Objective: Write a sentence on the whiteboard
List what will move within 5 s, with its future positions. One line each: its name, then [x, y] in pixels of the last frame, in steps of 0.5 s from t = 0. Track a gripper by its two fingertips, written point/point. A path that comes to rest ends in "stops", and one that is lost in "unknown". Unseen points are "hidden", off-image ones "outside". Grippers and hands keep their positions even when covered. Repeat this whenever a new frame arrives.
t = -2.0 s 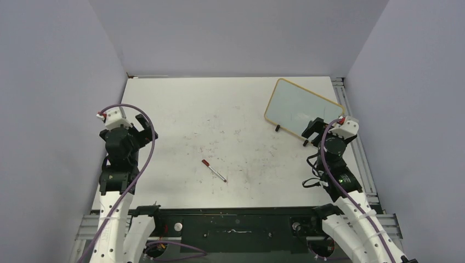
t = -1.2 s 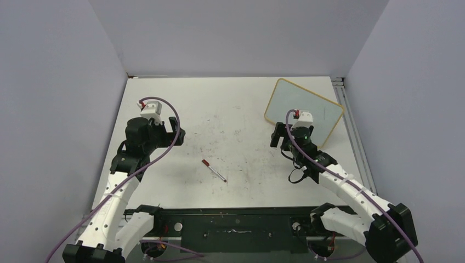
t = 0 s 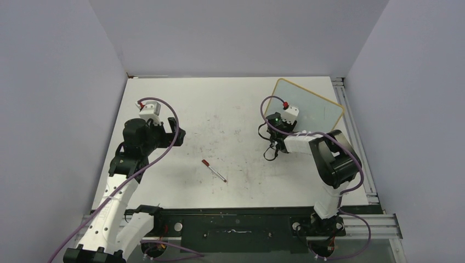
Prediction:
yellow-framed whiteboard: [303, 112] [303, 112] [304, 112] [295, 113] [273, 118] [269, 119] stops
white marker: [214, 171] [214, 171] [214, 171] [214, 171] [214, 171] [214, 171] [214, 171] [214, 171] [214, 171] hidden [244, 166]
red marker cap: [206, 163] [206, 163] [206, 163] [206, 163] [206, 163] [206, 163] [206, 163] [206, 163] [206, 163] hidden [234, 156]
robot's left gripper: [163, 131]/[184, 131] [163, 132]/[185, 131] [163, 131]/[185, 131] [163, 131]/[184, 131] [163, 131]/[184, 131] [163, 132]/[184, 132] [164, 132]/[185, 132] [164, 132]/[185, 133] [164, 132]/[185, 132] [165, 132]/[186, 132] [196, 141]/[213, 155]
robot's right gripper: [276, 126]/[284, 130] [277, 127]/[282, 129] [278, 127]/[281, 128] [270, 131]/[273, 132] [250, 140]/[253, 140] [237, 145]/[250, 145] [224, 163]/[235, 157] [220, 179]/[227, 172] [220, 179]/[224, 175] [227, 177]/[229, 175] [245, 172]/[247, 171]

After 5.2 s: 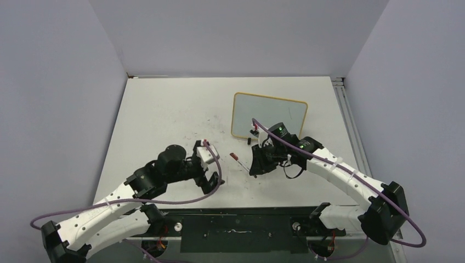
white marker: [244, 166] [245, 190] [243, 201] [242, 201] [241, 196] [241, 192] hidden hidden hidden hidden hidden
red marker cap: [234, 156] [233, 176] hidden hidden hidden hidden hidden hidden hidden hidden hidden
robot's left gripper: [214, 159]/[224, 180] [225, 181]/[228, 207] [228, 189]/[229, 209] [230, 199]/[230, 207] [229, 199]/[229, 203] stops
robot's right gripper: [250, 174]/[252, 173] [256, 197]/[257, 196] [251, 202]/[252, 201] [249, 202]/[251, 201] [246, 194]/[254, 189] [245, 187]/[255, 180] [236, 195]/[242, 190] [237, 198]/[241, 195] stops

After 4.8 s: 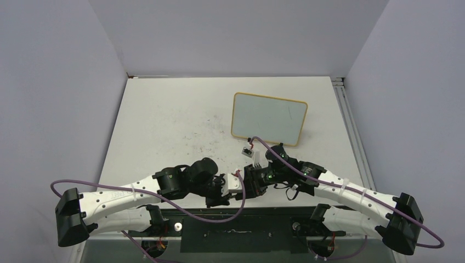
white marker: hidden hidden [251, 183] [254, 181] [258, 176] [262, 170] [267, 154] [274, 151] [278, 147] [286, 139] [285, 135]
robot's left gripper: [229, 200]/[230, 203] [234, 194]/[234, 198] [240, 186]/[240, 190] [242, 185]/[242, 188] [228, 191]/[229, 194] [231, 182]/[232, 185] [235, 180]/[237, 182] [233, 185]/[236, 186] [234, 181]/[242, 187] [227, 167]/[245, 178] [210, 129]/[227, 137]
robot's right gripper: [236, 198]/[238, 197] [241, 193]/[242, 192] [247, 185]/[249, 184] [250, 184]/[251, 182] [257, 181]/[259, 179] [265, 169]/[267, 168] [267, 155]/[270, 154] [274, 154]/[277, 152] [275, 153]/[278, 151] [282, 147]/[285, 146] [287, 138]/[290, 137]

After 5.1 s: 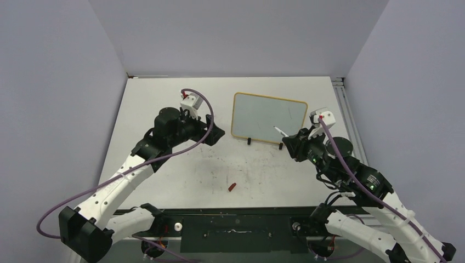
yellow-framed whiteboard: [269, 119] [269, 119] [269, 119] [269, 119] [269, 119] [269, 119] [267, 122] [267, 131] [268, 137] stops
white marker: [285, 135] [272, 131] [277, 122] [289, 119] [291, 120] [291, 121] [291, 121] [293, 123] [295, 124] [296, 124] [284, 128]
robot's left gripper: [207, 125]/[224, 131] [214, 118]/[227, 123] [236, 132]/[249, 137] [245, 142]/[256, 144] [245, 141]/[253, 141] [247, 141]/[250, 141] [246, 144]/[249, 144] [248, 155]/[251, 155] [244, 163]/[253, 164] [237, 168]/[252, 169] [222, 142]/[239, 145]
robot's right gripper: [283, 138]/[287, 137] [265, 135]/[268, 134] [275, 124]/[278, 123] [288, 121]/[292, 120] [289, 123]/[293, 122] [289, 124]/[293, 123] [290, 125]/[293, 124] [292, 127]/[295, 126] [293, 128]/[297, 127] [295, 128]/[299, 128] [287, 130]/[290, 129]

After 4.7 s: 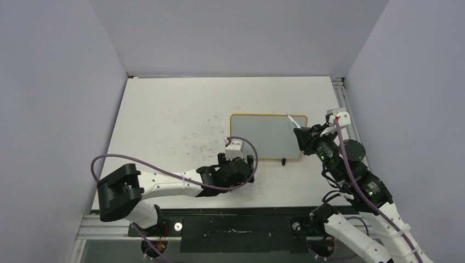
white marker: [296, 124] [278, 130] [262, 139] [256, 139] [252, 139] [250, 138] [248, 138] [247, 138] [247, 136] stops
robot's left gripper: [235, 167]/[253, 169] [216, 134]/[230, 138] [225, 142]/[234, 146] [231, 142]/[235, 145] stops
robot's right gripper: [295, 128]/[299, 127] [277, 133]/[280, 132] [260, 141]/[262, 139] [254, 140]/[257, 138] [248, 141]/[250, 139] [246, 141]/[248, 140] [245, 138]/[248, 136] [244, 138]/[247, 137] [245, 137]/[247, 135] [245, 131]/[248, 129] [246, 130]/[248, 129]

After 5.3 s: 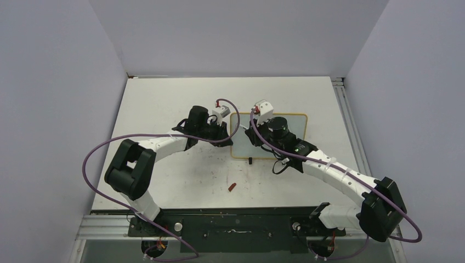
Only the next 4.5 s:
white marker: [249, 133] [250, 137] [251, 137] [252, 134] [252, 130] [253, 132] [257, 137] [261, 136] stops
robot's right gripper: [247, 131]/[250, 129] [248, 137]/[251, 135] [248, 138]/[251, 136] [249, 134]/[252, 133] [251, 129]/[254, 128] [251, 130]/[254, 128] [255, 138]/[257, 137] [256, 138]/[259, 137] [262, 134]/[265, 133] [261, 134]/[264, 133]

